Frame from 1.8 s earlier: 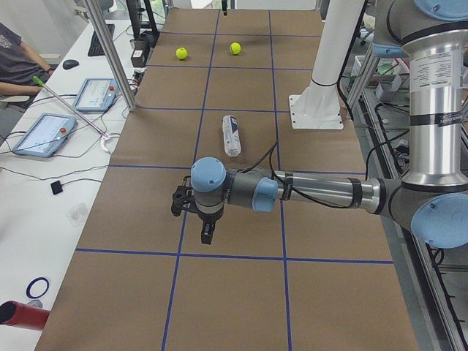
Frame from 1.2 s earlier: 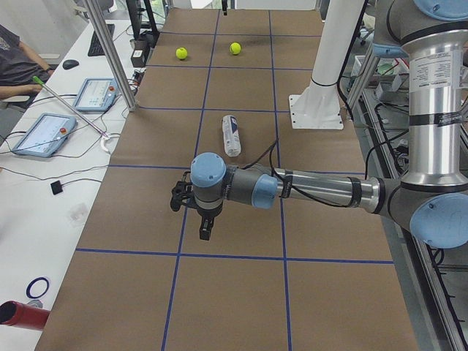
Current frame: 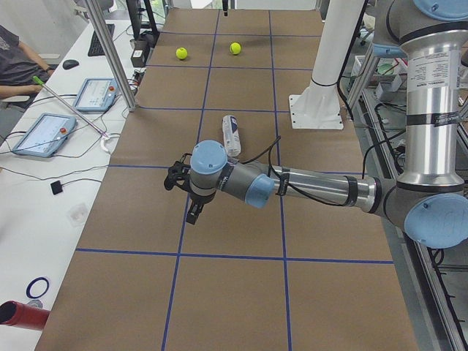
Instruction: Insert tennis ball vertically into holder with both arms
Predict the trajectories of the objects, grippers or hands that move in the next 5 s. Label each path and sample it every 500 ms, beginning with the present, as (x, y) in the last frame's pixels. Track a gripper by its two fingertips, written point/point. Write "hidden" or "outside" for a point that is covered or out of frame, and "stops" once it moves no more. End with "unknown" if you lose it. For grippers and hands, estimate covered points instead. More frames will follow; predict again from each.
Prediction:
robot's left gripper: (193, 219)/(204, 196) (193, 219)/(204, 198) (190, 216)/(201, 198) (181, 192)/(197, 175) (185, 150)/(204, 140) (204, 124)/(223, 118) (214, 113)/(232, 109) (222, 113)/(239, 112) (221, 111)/(238, 112) (220, 114)/(237, 116) (221, 117)/(237, 118)

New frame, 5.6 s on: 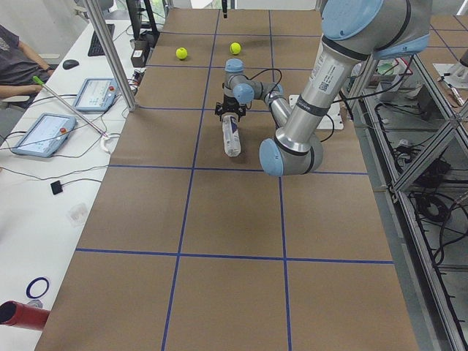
clear tennis ball can: (231, 135) (231, 135) (232, 135) (232, 135) (228, 118) (225, 101) (223, 89) (222, 80) (222, 80) (222, 85) (223, 87)
robot's left gripper: (221, 121)/(238, 121) (222, 122)/(239, 123) (222, 123)/(238, 123) (223, 123)/(237, 123) (222, 111)/(235, 112) (215, 85)/(229, 84) (209, 68)/(222, 64) (212, 62)/(224, 57) (213, 67)/(225, 62) (215, 71)/(227, 66) (215, 73)/(228, 68)
robot's right gripper: (227, 17)/(227, 11) (227, 17)/(227, 11) (227, 17)/(227, 11) (227, 18)/(227, 12) (227, 18)/(227, 12) (227, 22)/(226, 16) (227, 24)/(224, 19) (228, 27)/(225, 22) (230, 30)/(226, 25) (233, 33)/(229, 28) (239, 41)/(234, 35)

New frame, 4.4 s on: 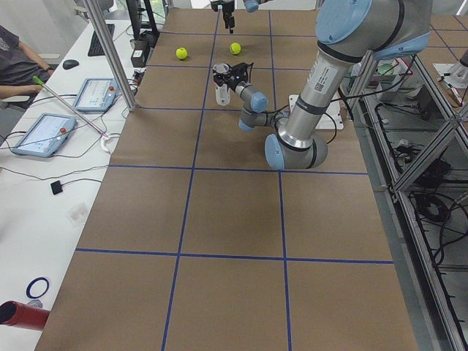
yellow tennis ball: (235, 48) (235, 48) (235, 48) (235, 48) (234, 49) (228, 51) (222, 54) (217, 57) (220, 61) (223, 65) (225, 67)
robot's right gripper: (232, 32)/(228, 27) (238, 39)/(234, 33) (240, 44)/(236, 38) (239, 49)/(234, 43) (237, 50)/(234, 45) (230, 48)/(228, 44) (216, 52)/(217, 48) (215, 58)/(218, 56) (217, 61)/(221, 60) (222, 67)/(225, 66) (223, 69)/(226, 67)

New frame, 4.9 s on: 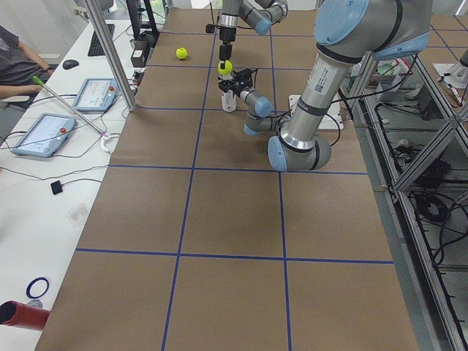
yellow tennis ball: (225, 67) (226, 68) (226, 71) (227, 85) (228, 99) (229, 105) stops
robot's right gripper: (223, 68)/(226, 67) (224, 70)/(227, 68) (224, 70)/(227, 68) (223, 69)/(227, 67) (220, 66)/(225, 63) (205, 53)/(209, 48) (188, 46)/(191, 38) (181, 49)/(186, 41) (181, 54)/(186, 46) (181, 55)/(186, 47) (181, 55)/(185, 50)

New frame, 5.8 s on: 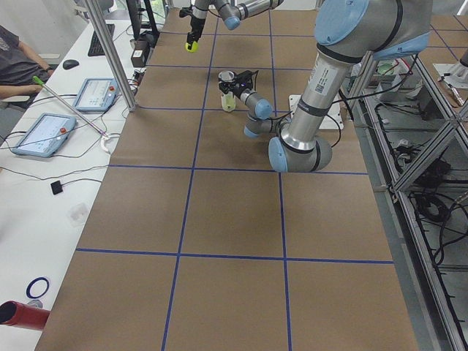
yellow tennis ball: (192, 46) (206, 53) (220, 60) (222, 66) (223, 68) (223, 68) (225, 68) (227, 69) (227, 74) stops
robot's right gripper: (191, 48)/(195, 45) (210, 51)/(216, 49) (219, 60)/(225, 59) (220, 69)/(226, 67) (220, 69)/(226, 67) (221, 70)/(227, 68) (223, 71)/(228, 69) (225, 70)/(231, 68) (225, 71)/(232, 68) (226, 69)/(233, 66) (227, 67)/(233, 64)

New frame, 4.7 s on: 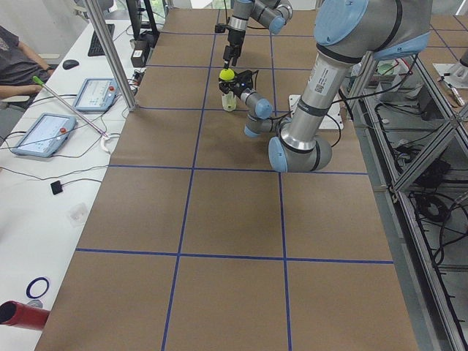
yellow tennis ball: (227, 75) (227, 75) (228, 75) (228, 75) (229, 81) (229, 88) (230, 95) stops
robot's left gripper: (220, 79)/(233, 73) (220, 78)/(234, 72) (220, 76)/(235, 70) (221, 78)/(236, 72) (221, 79)/(236, 73) (221, 80)/(236, 73) (223, 83)/(238, 76) (222, 85)/(238, 77) (197, 109)/(209, 96) (164, 147)/(174, 131) (165, 190)/(170, 169)
robot's right gripper: (227, 68)/(234, 66) (227, 67)/(233, 64) (226, 67)/(233, 64) (224, 66)/(231, 64) (220, 70)/(227, 68) (220, 70)/(227, 69) (216, 57)/(224, 56) (213, 48)/(220, 46) (209, 40)/(214, 36) (205, 33)/(208, 27) (209, 26)/(210, 19)

